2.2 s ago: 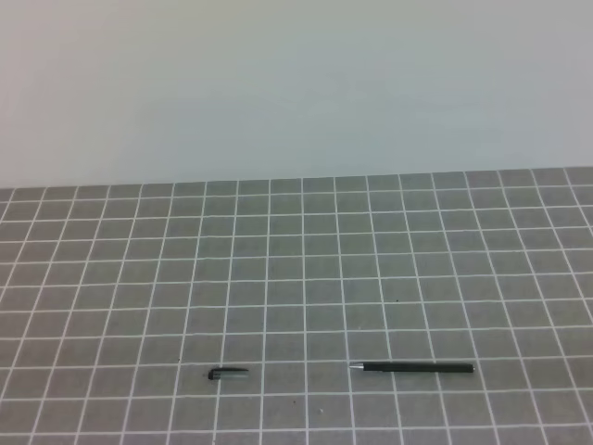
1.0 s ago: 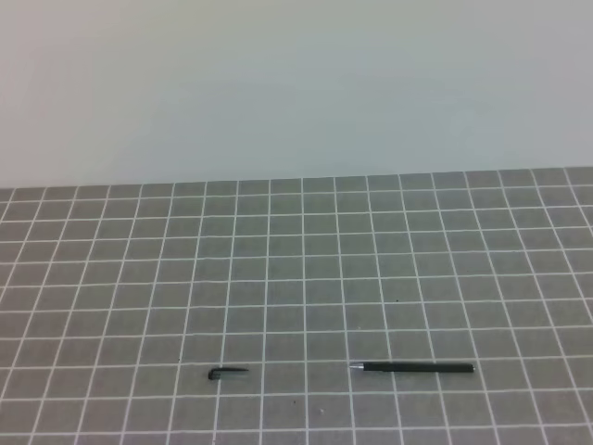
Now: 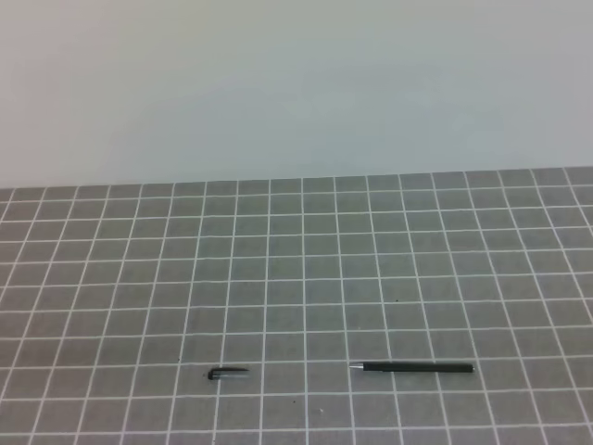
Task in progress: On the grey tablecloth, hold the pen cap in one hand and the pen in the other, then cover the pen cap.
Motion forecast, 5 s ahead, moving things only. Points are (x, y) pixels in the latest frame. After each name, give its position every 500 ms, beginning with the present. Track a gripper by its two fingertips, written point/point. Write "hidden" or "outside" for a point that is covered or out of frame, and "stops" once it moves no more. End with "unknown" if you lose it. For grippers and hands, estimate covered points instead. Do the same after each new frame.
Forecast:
black pen: (412, 367) (412, 367) (412, 367) (412, 367) (414, 367) (416, 365) (415, 364) (415, 358) (401, 325) (390, 328) (397, 337)
left gripper: outside (13, 409)/(14, 426) (22, 414)/(23, 432) (26, 414)/(27, 433) (27, 414)/(28, 433) (27, 413)/(28, 431) (30, 411)/(31, 429) (30, 410)/(31, 429) (53, 403)/(53, 421) (102, 394)/(114, 401) (139, 397)/(180, 380)
right gripper: outside outside outside (524, 395)/(526, 369) (490, 400)/(485, 367) (474, 391)/(467, 361) (471, 381)/(463, 361) (470, 368)/(465, 356) (459, 346)/(455, 335) (449, 357)/(446, 346) (452, 370)/(449, 359)

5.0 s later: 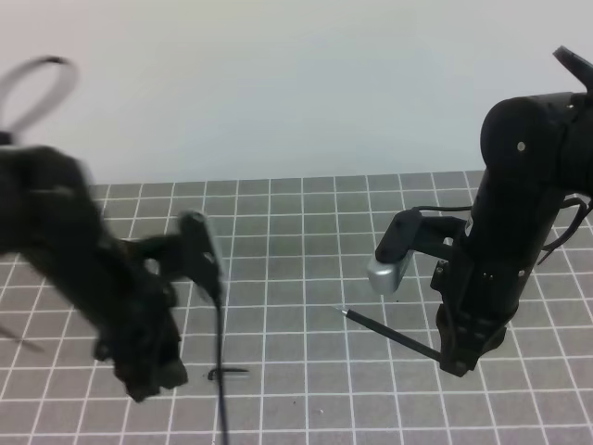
black pen: (397, 337) (397, 337) (396, 337) (394, 337) (391, 337) (389, 337) (331, 423) hidden hidden hidden hidden
clear pen cap with black clip: (228, 373) (228, 373) (228, 373) hidden hidden hidden (151, 376) (173, 419) (213, 409) (217, 419) (232, 440)
left gripper: (139, 397)/(180, 380) (170, 390)/(204, 366) (183, 407)/(214, 386) (176, 379)/(201, 363) (164, 340)/(181, 330) (153, 301)/(162, 297) (138, 350)/(143, 357) (156, 397)/(161, 408) (197, 382)/(198, 400) (201, 388)/(203, 408) (221, 415)/(224, 429)
right gripper: (452, 370)/(449, 359) (452, 370)/(449, 359) (451, 371)/(448, 360) (448, 374)/(445, 363) (446, 378)/(443, 366) (443, 382)/(440, 370) outside outside outside outside outside

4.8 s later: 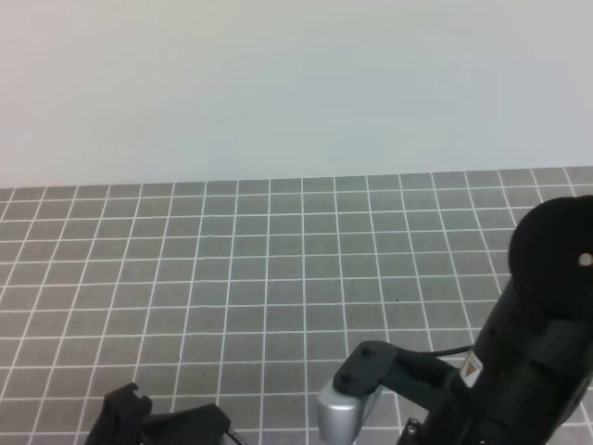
clear pen cap with black clip: (233, 439) (229, 442) (228, 443) (222, 433) (224, 436) (234, 439) (241, 442) (232, 443) (226, 441) (231, 439) hidden
left gripper: (222, 413)/(225, 427) (220, 418)/(223, 433) (218, 421)/(222, 436) (207, 405)/(210, 420) (208, 407)/(212, 422) (220, 413)/(225, 428) (229, 419)/(234, 433) (222, 420)/(226, 434) (214, 415)/(218, 430) (217, 411)/(221, 426) (225, 419)/(230, 434)

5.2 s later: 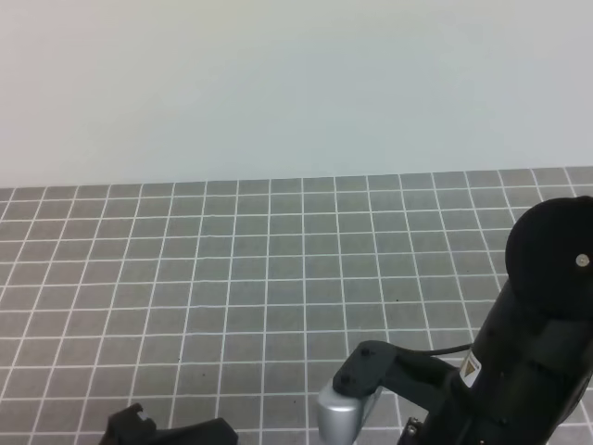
black pen: hidden (235, 443) (237, 443) (263, 443) (325, 333) (351, 305) (353, 332) (349, 339) stops
clear pen cap with black clip: hidden (226, 439) (227, 439) (248, 433) (313, 305) (343, 269) (349, 294) (342, 301) (336, 302) stops
left gripper: (229, 425)/(234, 439) (215, 413)/(220, 428) (211, 412)/(216, 426) (215, 401)/(237, 426) (205, 362)/(217, 377) (191, 334)/(199, 345) (173, 313)/(182, 322) (156, 302)/(166, 311) (141, 296)/(151, 304) (126, 292)/(137, 299) (96, 285)/(107, 292)
right gripper: outside outside outside outside (358, 337)/(368, 336) (356, 352)/(367, 351) (354, 377)/(365, 377) (353, 363)/(375, 362) (398, 330)/(432, 345) (511, 283)/(558, 341) outside

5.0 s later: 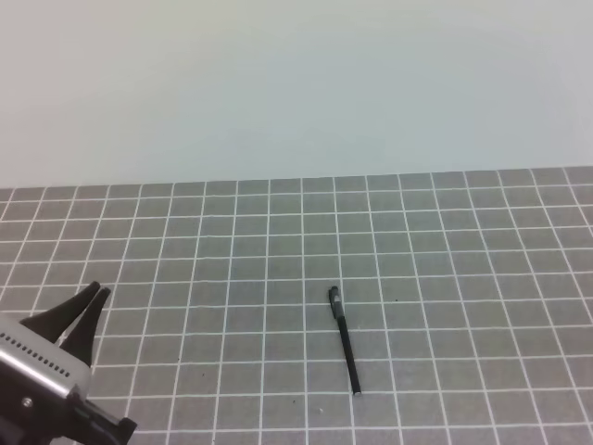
left gripper: (96, 285)/(107, 292) (89, 300)/(100, 307) (86, 307)/(97, 312) (89, 308)/(100, 313) (89, 320)/(100, 324) (90, 343)/(100, 347) (90, 343)/(101, 347) (91, 343)/(101, 347) (93, 342)/(104, 347) (66, 328)/(82, 346) (118, 366)/(132, 388)

